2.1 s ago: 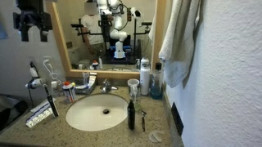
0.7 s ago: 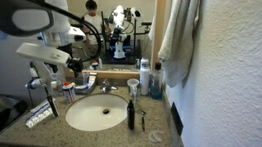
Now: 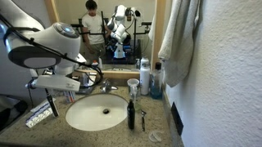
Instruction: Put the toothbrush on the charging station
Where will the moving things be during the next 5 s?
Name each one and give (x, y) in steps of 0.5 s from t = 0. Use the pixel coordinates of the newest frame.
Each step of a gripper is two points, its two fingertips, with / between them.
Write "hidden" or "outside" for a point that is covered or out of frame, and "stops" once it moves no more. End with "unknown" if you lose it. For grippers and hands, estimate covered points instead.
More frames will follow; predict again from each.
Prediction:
black electric toothbrush: (52, 103) (52, 103) (52, 103) (52, 103) (52, 103) (52, 103) (52, 104) (52, 97) (48, 74) (40, 57) (48, 59)
gripper: (72, 88)/(52, 86) (69, 93)/(49, 92) (64, 96)/(45, 96) (60, 99)/(40, 101) (58, 99)/(38, 101) (60, 99)/(45, 101) (57, 99)/(52, 100) (58, 93)/(53, 94) (52, 73)/(47, 73) (40, 56)/(35, 57) (45, 54)/(40, 55)

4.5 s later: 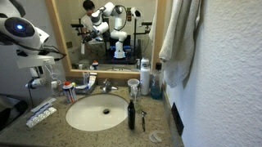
black electric toothbrush: (39, 57) (47, 59) (55, 60) (61, 63) (64, 66) (65, 70) (63, 72) (62, 72) stops
gripper: (40, 57)/(35, 57) (44, 53)/(40, 54) (51, 60)/(47, 61) (59, 60)/(56, 62) (66, 65)/(63, 67) (67, 67)/(64, 69) (65, 69)/(62, 70) (63, 71)/(60, 72) stops

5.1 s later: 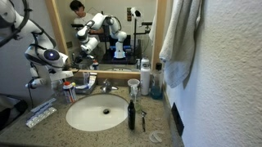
gripper: (63, 72)/(60, 73) (65, 73)/(62, 74) (65, 71)/(61, 72) (65, 69)/(62, 70) (67, 70)/(64, 70) (68, 71)/(64, 71) (68, 70)/(65, 71) (68, 70)/(65, 71) (67, 70)/(64, 71) (66, 71)/(63, 71) (65, 71)/(61, 72)

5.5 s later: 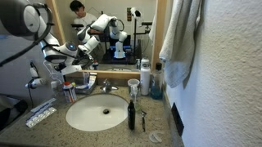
gripper: (64, 71)/(61, 72) (65, 71)/(62, 72) (66, 71)/(63, 72) (66, 72)/(62, 73) (65, 72)/(62, 73) (67, 72)/(59, 74) (67, 72)/(56, 74) (68, 71)/(56, 74) (69, 71)/(57, 73) (69, 70)/(58, 73) (73, 68)/(61, 71)

